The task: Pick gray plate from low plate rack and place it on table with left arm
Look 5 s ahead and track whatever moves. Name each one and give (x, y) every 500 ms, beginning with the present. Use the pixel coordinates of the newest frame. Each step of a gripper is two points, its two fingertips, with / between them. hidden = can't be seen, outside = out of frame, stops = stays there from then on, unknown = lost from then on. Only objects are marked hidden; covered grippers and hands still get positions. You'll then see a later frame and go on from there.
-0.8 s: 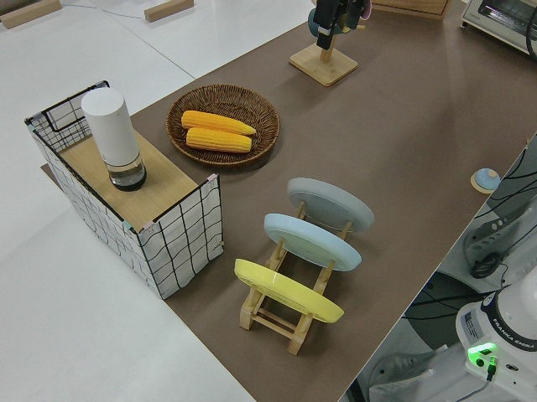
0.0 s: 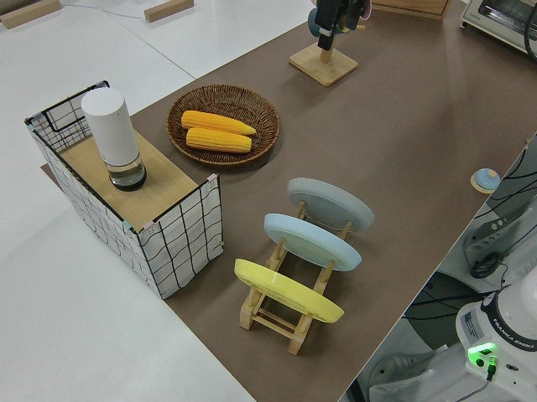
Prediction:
gray plate: (331, 205) (331, 205) (331, 205) (331, 205) (331, 205) (331, 205) (331, 202) (334, 190) (338, 170) (343, 144) (351, 125)
black robot gripper: (324, 49)/(351, 28) (317, 87)/(343, 69) (310, 124)/(335, 110) (304, 161)/(328, 150) (313, 183)/(328, 170) (321, 205)/(328, 191) (324, 198)/(329, 188) (328, 183)/(332, 174) (333, 165)/(337, 157) (338, 145)/(341, 138) (346, 132)/(349, 126)

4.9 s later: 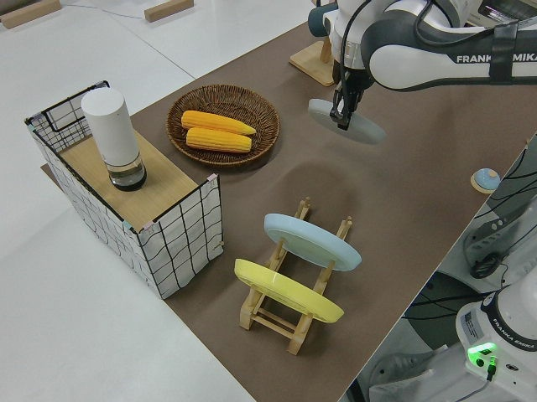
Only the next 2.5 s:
gray plate: (347, 121) (374, 148) (382, 158) (383, 162) stops
black robot gripper: (342, 128)/(346, 121) (367, 159)/(370, 152) (374, 172)/(379, 165) (371, 174)/(378, 163) (360, 158)/(371, 140) (345, 122)/(365, 102)

